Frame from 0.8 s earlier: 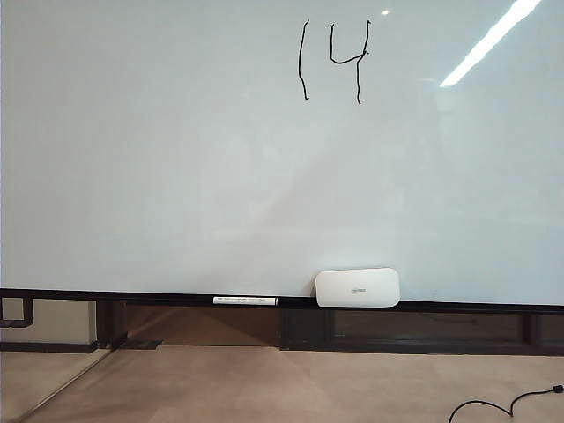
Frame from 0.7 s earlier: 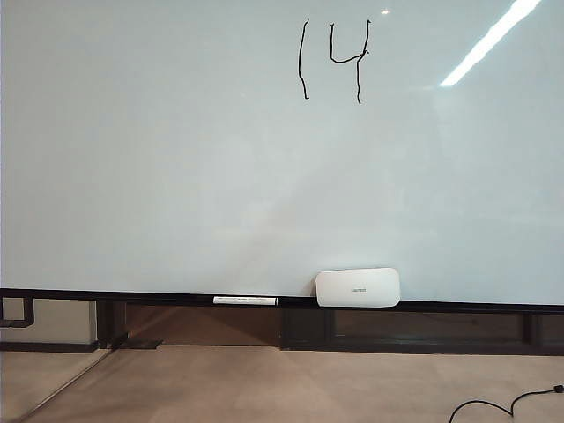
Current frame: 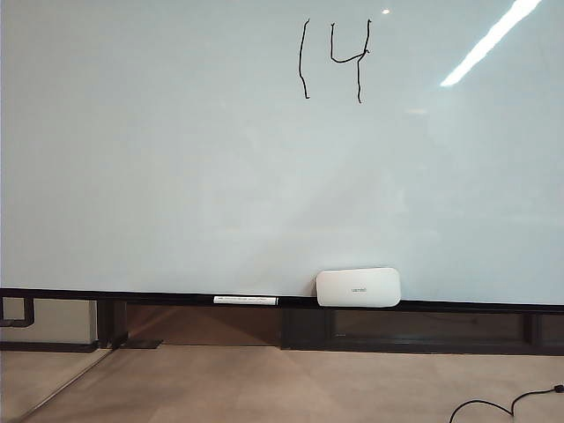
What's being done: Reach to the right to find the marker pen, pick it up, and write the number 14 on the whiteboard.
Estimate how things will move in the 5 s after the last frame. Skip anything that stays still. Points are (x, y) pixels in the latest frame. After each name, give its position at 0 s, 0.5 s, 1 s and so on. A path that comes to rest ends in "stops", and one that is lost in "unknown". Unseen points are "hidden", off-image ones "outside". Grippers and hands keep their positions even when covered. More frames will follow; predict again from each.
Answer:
black and white marker pen: hidden (543, 48) (541, 71) (542, 121) (545, 168) (548, 180) (556, 150) (562, 118) (562, 117) hidden hidden

